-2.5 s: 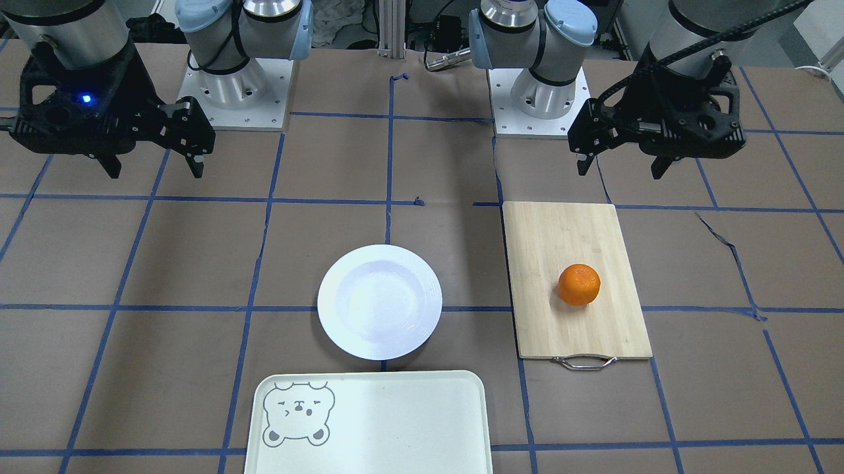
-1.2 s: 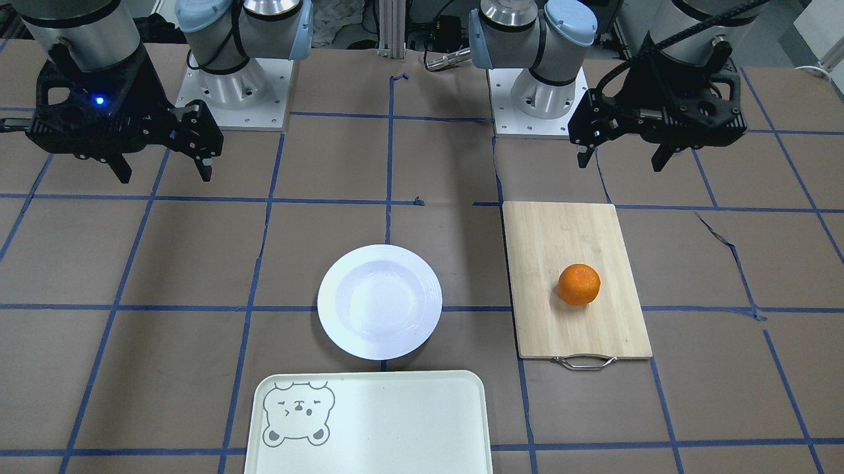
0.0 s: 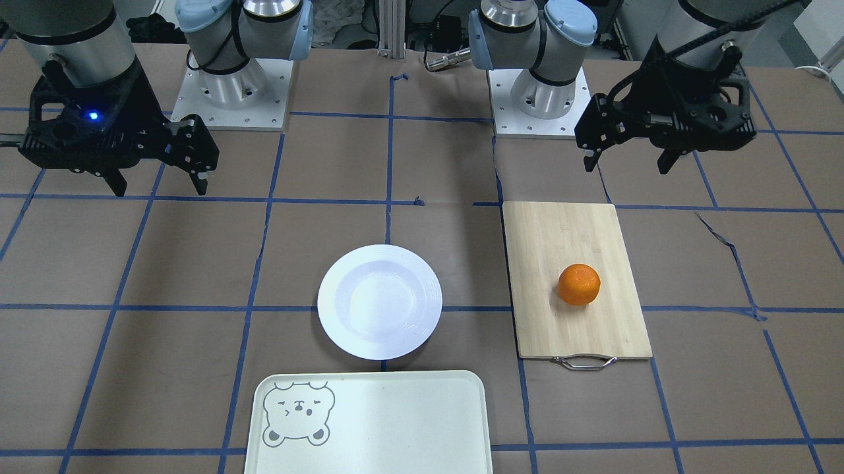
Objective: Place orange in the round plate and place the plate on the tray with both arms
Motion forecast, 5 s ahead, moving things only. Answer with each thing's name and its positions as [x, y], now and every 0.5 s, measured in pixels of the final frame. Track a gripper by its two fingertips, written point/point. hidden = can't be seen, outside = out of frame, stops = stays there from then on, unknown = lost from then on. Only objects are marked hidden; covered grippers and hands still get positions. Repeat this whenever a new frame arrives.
orange: [579, 284] [579, 284] [579, 284] [579, 284] [579, 284] [579, 284] [580, 285] [581, 286] [533, 290] [477, 295] [421, 288]
robot's left gripper: [656, 169]/[589, 168] [648, 189]/[588, 191] [630, 226]/[578, 230] [621, 247]/[573, 256] [611, 275]/[567, 286] [601, 280]/[559, 291] [594, 280]/[556, 291] [596, 283]/[563, 292] [592, 278]/[556, 290] [498, 287]/[462, 302] [420, 274]/[385, 289]

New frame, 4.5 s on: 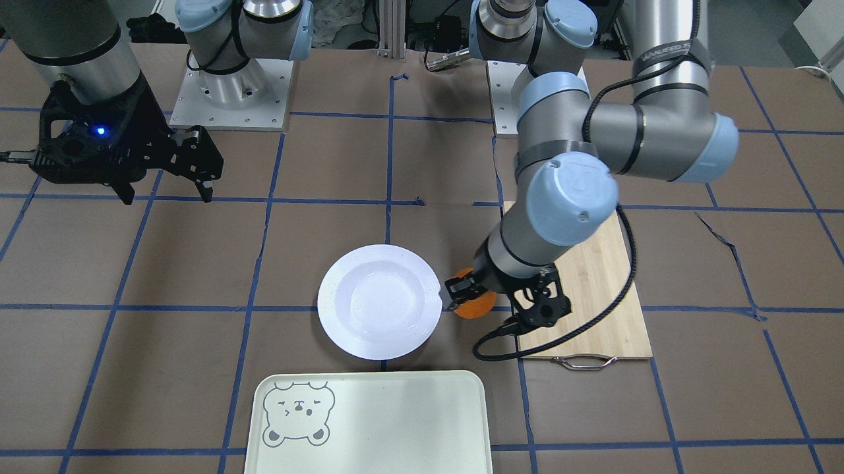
orange: [473, 295] [417, 288] [382, 282] [385, 280] [388, 278] [389, 276] [385, 276] [380, 275] [386, 279] [393, 283] [397, 309]
white round plate: [380, 302] [380, 302] [380, 302] [380, 302] [380, 302] [380, 302] [380, 302] [380, 302] [379, 304] [378, 306] [376, 326]
robot's left gripper: [492, 286]/[455, 301] [418, 274]/[383, 289] [400, 280]/[364, 294] [426, 289]/[376, 301] [523, 287]/[468, 299] [607, 249]/[552, 266] [629, 222]/[571, 235] [630, 216]/[573, 228] stops
robot's right gripper: [206, 197]/[134, 198] [206, 198]/[134, 199] [206, 197]/[135, 199] [215, 216]/[146, 218] [269, 273]/[213, 275] [315, 300]/[267, 300] [347, 301]/[304, 298] [352, 294]/[310, 292] [350, 293]/[323, 292] [348, 296]/[337, 295] [345, 304]/[342, 303]

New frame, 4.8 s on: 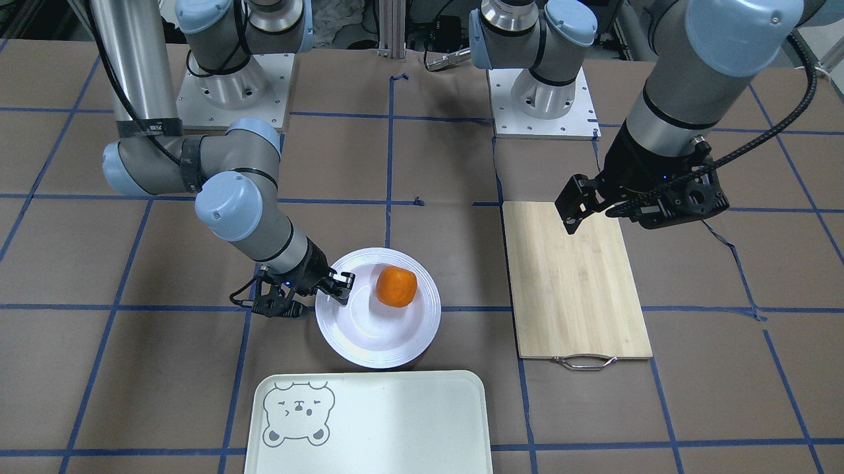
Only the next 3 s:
orange: [397, 286] [397, 346] [398, 407] [399, 453] [402, 459] stops
white round plate: [377, 308] [375, 355] [372, 401] [373, 438] [380, 444] stops
robot's right gripper: [345, 300]/[340, 299] [345, 319]/[343, 318] [340, 380]/[337, 379] [332, 438]/[329, 437] [338, 437]/[309, 430] [280, 389]/[220, 383] [257, 264]/[189, 262]

